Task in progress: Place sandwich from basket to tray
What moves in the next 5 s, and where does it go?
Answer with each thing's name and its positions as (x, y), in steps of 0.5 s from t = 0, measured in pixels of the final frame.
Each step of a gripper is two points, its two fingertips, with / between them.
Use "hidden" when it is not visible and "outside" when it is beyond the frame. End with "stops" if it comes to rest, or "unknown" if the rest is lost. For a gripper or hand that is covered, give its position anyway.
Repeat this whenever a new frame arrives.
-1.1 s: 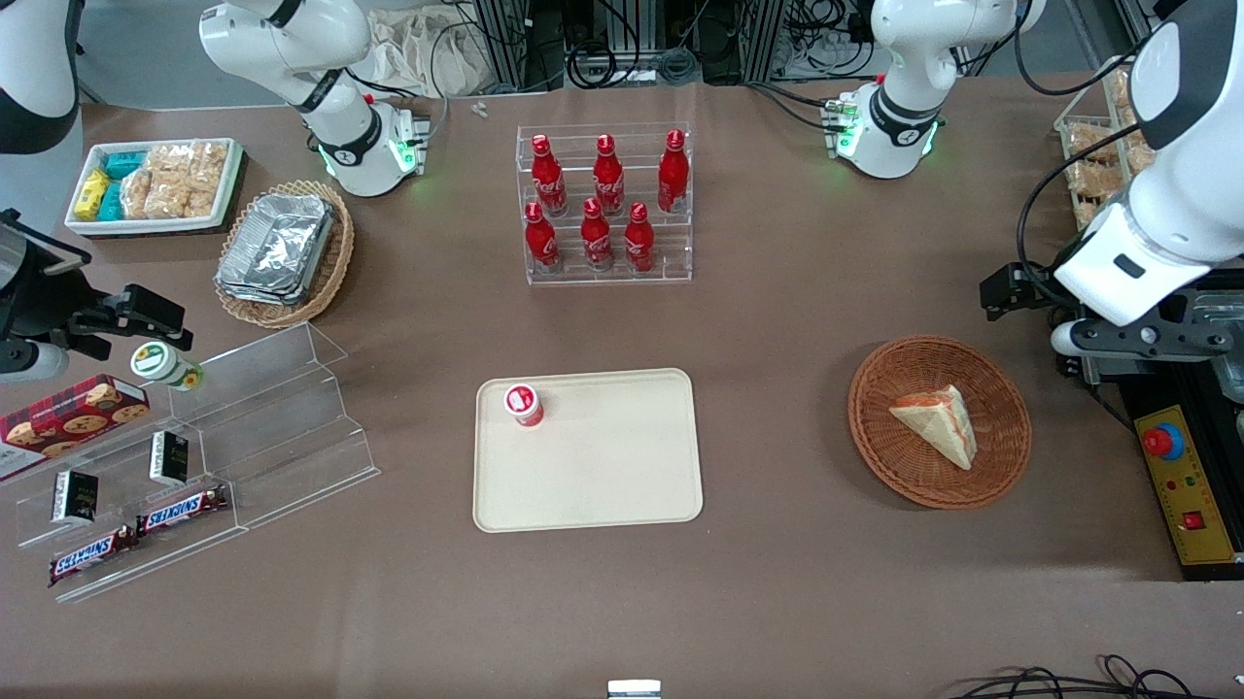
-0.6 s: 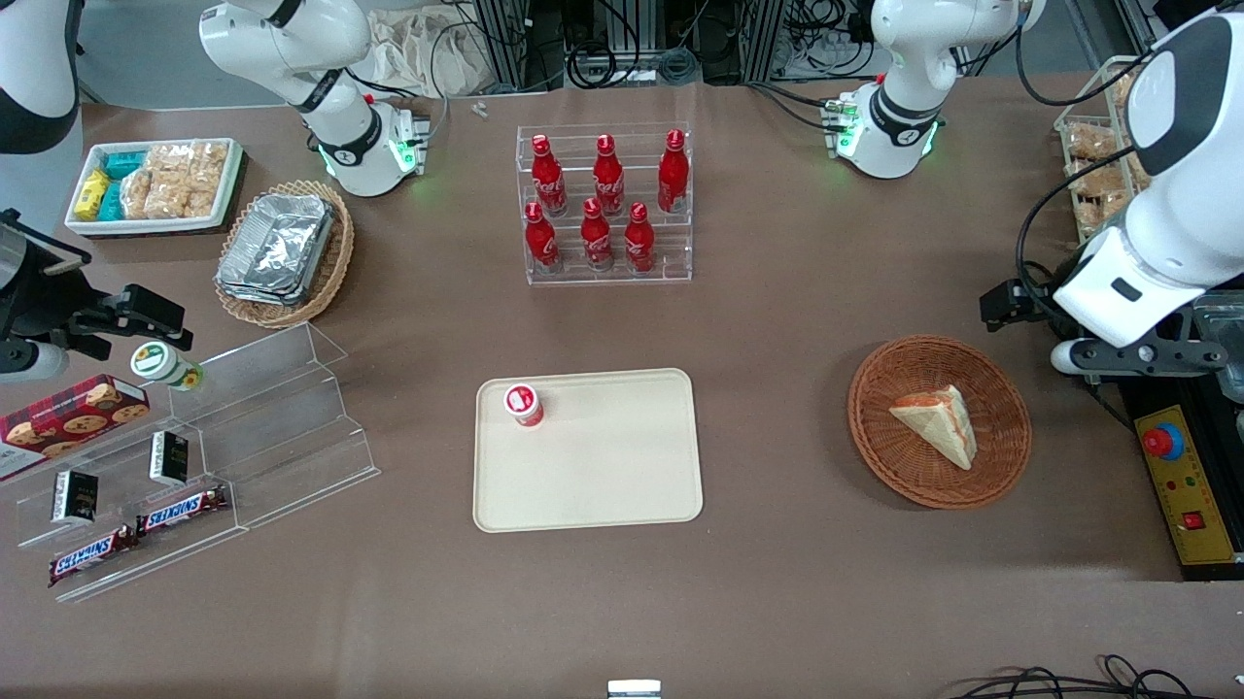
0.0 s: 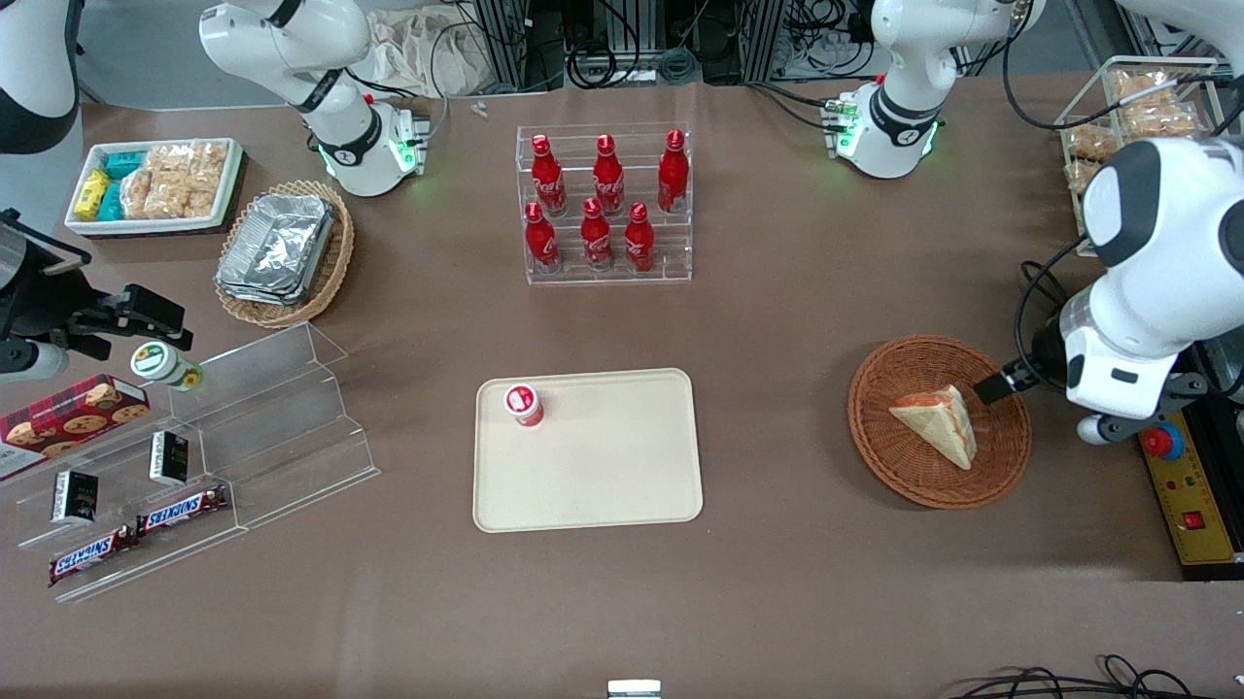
triangular sandwich: (939, 421) (939, 421) (939, 421) (939, 421) (941, 410) (944, 399) (947, 388) (834, 400) (721, 411) (671, 420) (668, 428)
gripper: (983, 399)/(1039, 368) (962, 429)/(994, 385) (947, 434)/(974, 389) (932, 437)/(958, 393) (928, 432)/(946, 398) (932, 437)/(938, 420) (949, 388)/(956, 375) (803, 324)/(817, 319) (676, 369)/(688, 367) (663, 407)/(673, 406) (657, 413)/(672, 411)

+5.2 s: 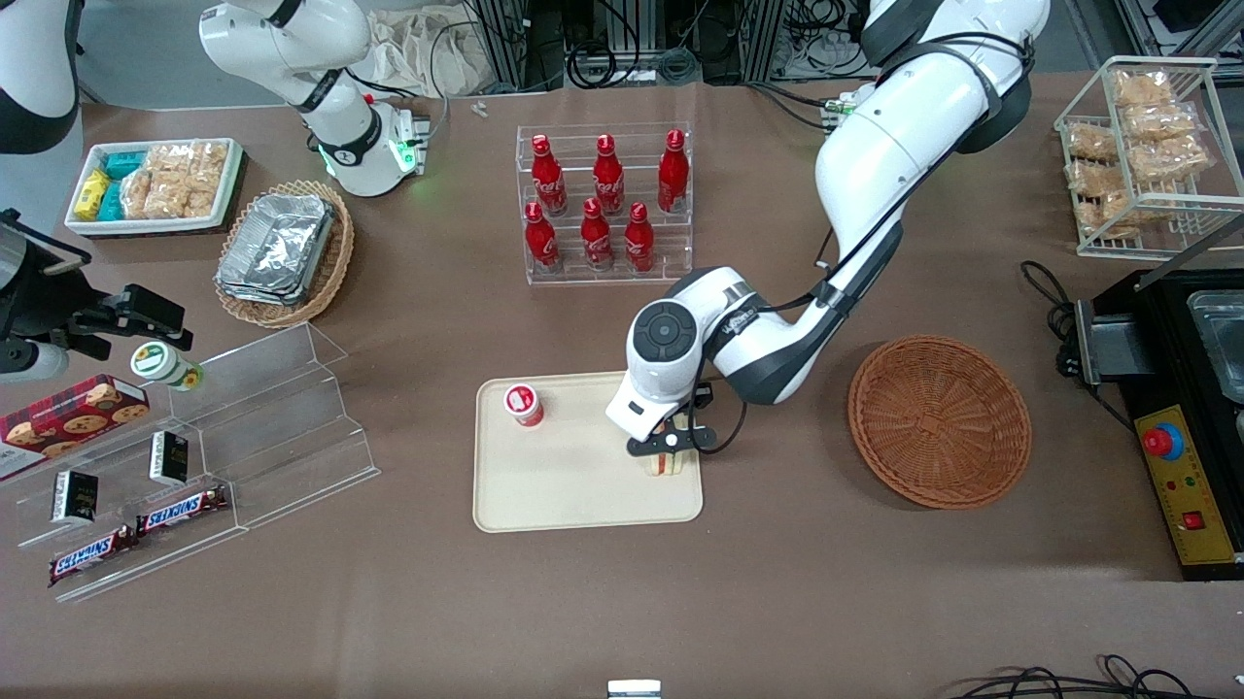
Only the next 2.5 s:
gripper: (649, 419)/(679, 414) (677, 398)/(737, 385) (774, 372)/(841, 350) (874, 335)/(946, 309) (1005, 300)/(1080, 287) (974, 289)/(1048, 281)

